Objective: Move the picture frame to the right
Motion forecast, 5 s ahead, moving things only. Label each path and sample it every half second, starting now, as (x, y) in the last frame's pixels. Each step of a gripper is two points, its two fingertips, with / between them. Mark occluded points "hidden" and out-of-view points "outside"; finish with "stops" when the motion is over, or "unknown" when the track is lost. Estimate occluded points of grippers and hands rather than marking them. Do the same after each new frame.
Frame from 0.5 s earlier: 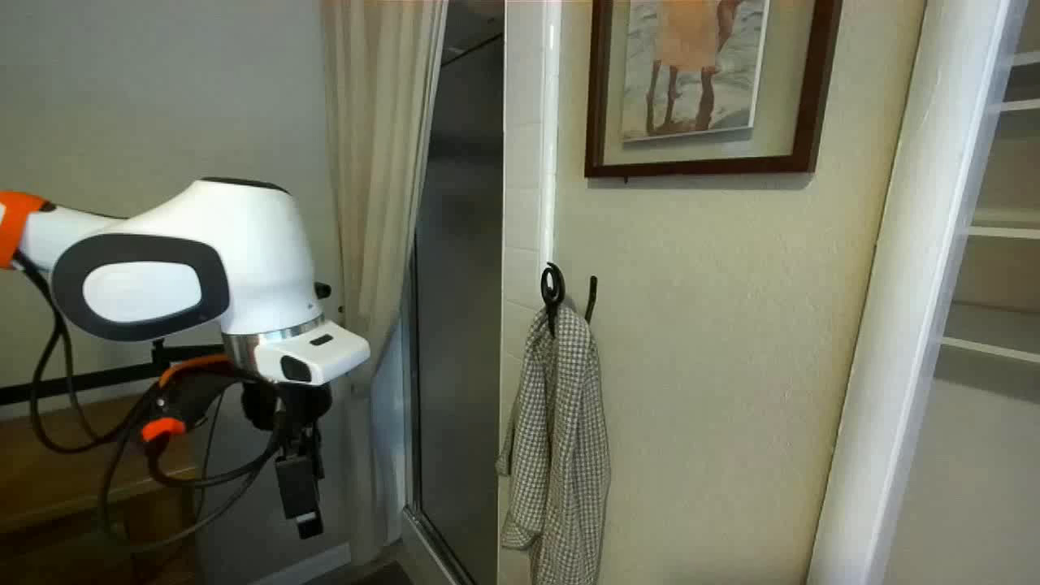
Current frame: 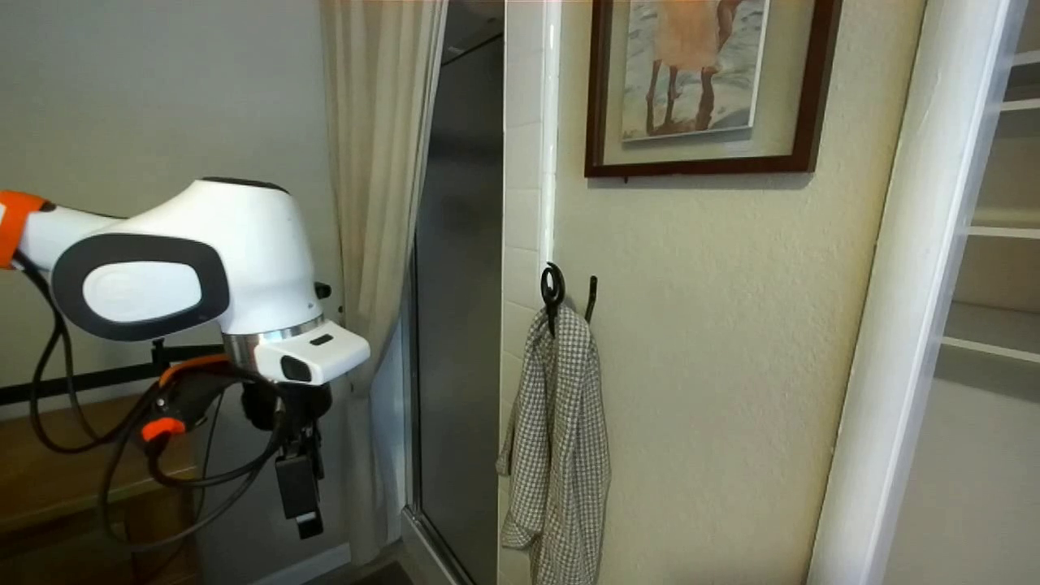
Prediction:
gripper: (314, 531)/(317, 481) (314, 531)/(317, 481) (329, 518)/(330, 471) (401, 389)/(389, 365) (450, 264)/(430, 258) (480, 179)/(458, 185) (483, 173)/(461, 180) (483, 173)/(461, 180) (499, 166)/(475, 173) (537, 136)/(508, 145) (575, 123)/(543, 131)

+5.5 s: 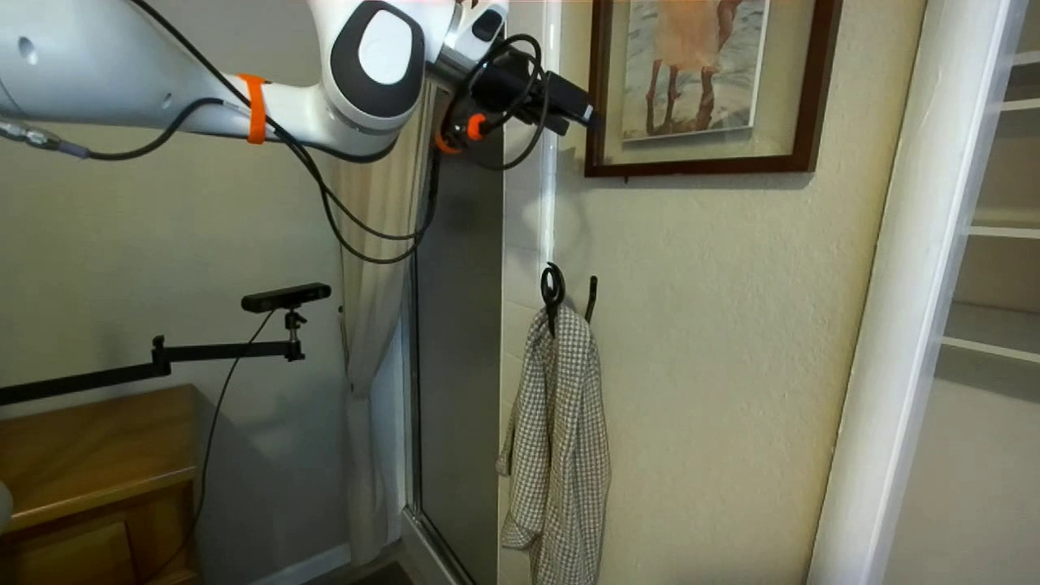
gripper: (601, 126)/(568, 130) (615, 130)/(584, 130) (616, 132)/(587, 130) (616, 131)/(589, 129) (616, 129)/(591, 128) (668, 102)/(643, 106) (666, 137)/(641, 140) (608, 199)/(585, 202) (573, 196)/(548, 202) (499, 126)/(472, 141) (422, 86)/(395, 111)

